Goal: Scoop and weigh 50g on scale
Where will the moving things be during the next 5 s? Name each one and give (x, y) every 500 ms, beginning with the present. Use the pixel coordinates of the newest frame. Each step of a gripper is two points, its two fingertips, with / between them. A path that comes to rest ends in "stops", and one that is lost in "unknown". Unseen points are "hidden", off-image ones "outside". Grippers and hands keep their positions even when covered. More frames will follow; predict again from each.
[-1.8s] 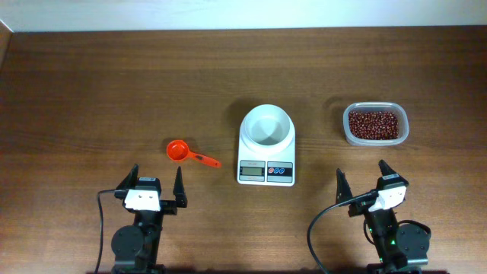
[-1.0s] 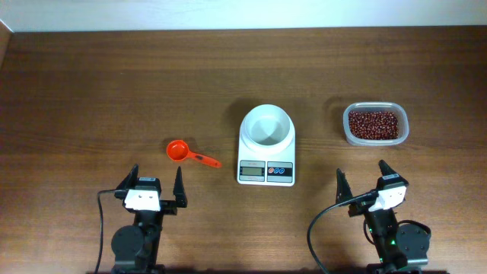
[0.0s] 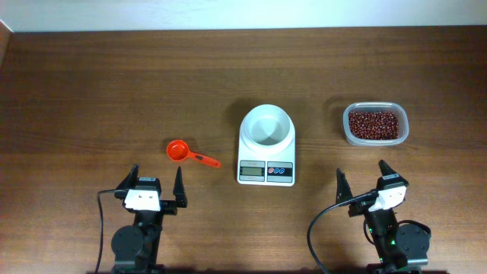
robot's left gripper: (138, 166)/(179, 168) (138, 166)/(179, 168) (139, 166)/(179, 168) (139, 166)/(179, 168) (140, 166)/(180, 168) (140, 166)/(180, 169) (144, 170)/(184, 174) (134, 166)/(177, 169) (166, 152)/(204, 169) (168, 155)/(205, 171) (157, 158)/(191, 149)

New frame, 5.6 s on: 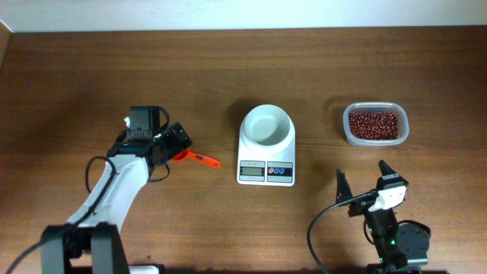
orange measuring scoop: (189, 155) (191, 150) (192, 146) (193, 142) (190, 142) (190, 151) (219, 164) (229, 168) (236, 176) (245, 182) (247, 184)
robot's left gripper: (156, 156)/(185, 137) (162, 155)/(177, 145) (174, 154)/(174, 154) (175, 148)/(175, 148) (169, 144)/(169, 144) (170, 158)/(170, 158) (199, 164)/(199, 164) (208, 167)/(208, 167) (212, 176)/(212, 176) (225, 184)/(225, 184) (225, 188)/(225, 188)
robot's right gripper: (339, 169)/(378, 161) (339, 169)/(378, 161) (339, 169)/(378, 161) (339, 169)/(378, 161) (340, 169)/(378, 162) (323, 179)/(333, 178) (312, 190)/(317, 191) (297, 187)/(301, 188) (251, 174)/(263, 174) (244, 188)/(251, 187) (247, 187)/(252, 187)

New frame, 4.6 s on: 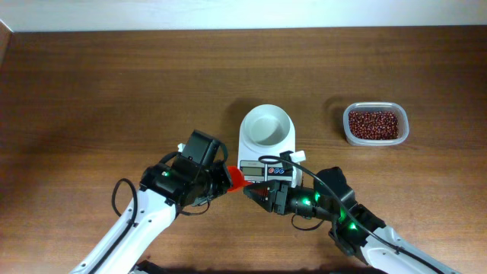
orange measuring scoop: (247, 183) (247, 185) (247, 185) (247, 185) (248, 186) (255, 189) (297, 178) (333, 155) (349, 147) stops
robot's left gripper: (225, 184)/(225, 184) (225, 189)/(225, 189) (226, 189)/(226, 189) (225, 187)/(225, 187) (225, 186)/(225, 186) (219, 187)/(230, 184) (252, 164)/(252, 164) (281, 169)/(281, 169) (271, 172)/(271, 172) (273, 170)/(273, 170) (272, 167)/(272, 167)
robot's right gripper: (245, 189)/(251, 189) (248, 186)/(252, 186) (250, 186)/(251, 186) (249, 188)/(250, 188) (249, 190)/(249, 190) (250, 198)/(250, 198) (313, 180)/(314, 180) (341, 163)/(341, 163) (355, 157)/(355, 157) stops

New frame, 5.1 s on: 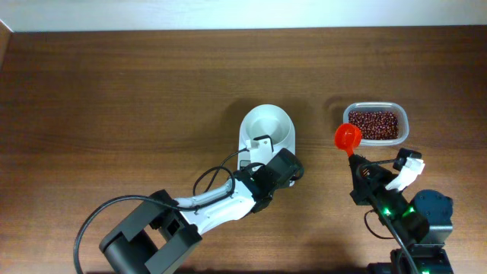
orange measuring scoop: (350, 147) (350, 147) (350, 147) (342, 152) (333, 158) (326, 167) (322, 176) (330, 171) (344, 159) (359, 147) (374, 134)
robot's left gripper: (272, 167)/(272, 167) (272, 167)/(272, 167) (273, 172)/(273, 172) (221, 174)/(243, 180) (179, 165)/(222, 175) (181, 157)/(217, 182) (200, 160)/(227, 195) (194, 154)/(221, 189) (190, 154)/(216, 189) stops
robot's right gripper: (353, 157)/(353, 157) (353, 157)/(353, 157) (353, 157)/(353, 157) (350, 157)/(350, 157) (337, 163)/(337, 163) (330, 176)/(330, 176) (326, 184)/(326, 184) (333, 173)/(333, 172) (348, 174)/(348, 174) (354, 170)/(355, 170) (367, 154)/(367, 154)

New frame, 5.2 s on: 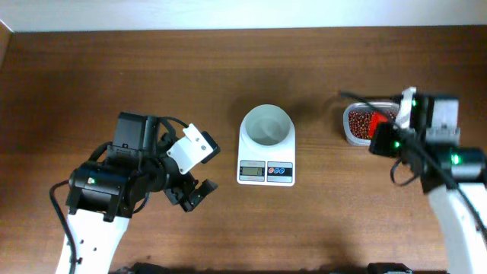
orange measuring scoop: (380, 129) hidden hidden hidden (389, 133) (393, 132) (397, 128) (396, 123) (348, 122) (305, 123) (287, 123)
robot's right gripper: (380, 134)/(380, 134) (388, 123)/(389, 123) (387, 130)/(387, 130) (376, 134)/(376, 134) (380, 136)/(380, 136) (394, 134)/(394, 134) (404, 131)/(404, 131) (401, 126)/(401, 126) (358, 119)/(358, 119) (305, 125)/(305, 125) (292, 125)/(292, 125)

